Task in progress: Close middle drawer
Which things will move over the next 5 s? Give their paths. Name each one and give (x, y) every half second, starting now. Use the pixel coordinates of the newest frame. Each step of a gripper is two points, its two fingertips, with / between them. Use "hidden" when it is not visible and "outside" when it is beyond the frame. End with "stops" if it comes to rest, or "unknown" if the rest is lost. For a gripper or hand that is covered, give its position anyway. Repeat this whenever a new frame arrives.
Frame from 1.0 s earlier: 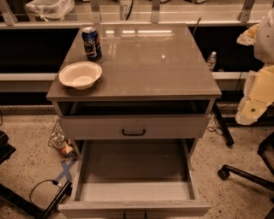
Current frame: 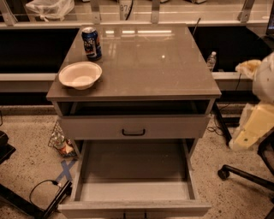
robot gripper: (236, 68)/(233, 146) (231, 99)/(224, 171) (223, 123)/(214, 187) (223, 124)/(215, 189) (214, 148)/(207, 195) (202, 182)/(196, 204) (189, 210)/(190, 213) (181, 217)/(182, 217) (176, 216)/(177, 217) (168, 213)/(168, 216) (165, 207)/(166, 210)

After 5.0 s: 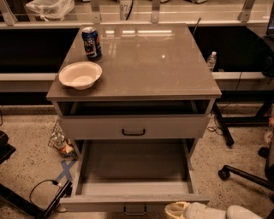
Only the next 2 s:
grey drawer with black handle: (134, 175) (134, 169) (134, 161) (134, 153) (134, 147)
robot gripper: (165, 207)/(166, 210) (165, 195)/(166, 198) (162, 182)/(162, 185) (156, 172)/(157, 175) (149, 165)/(150, 168)

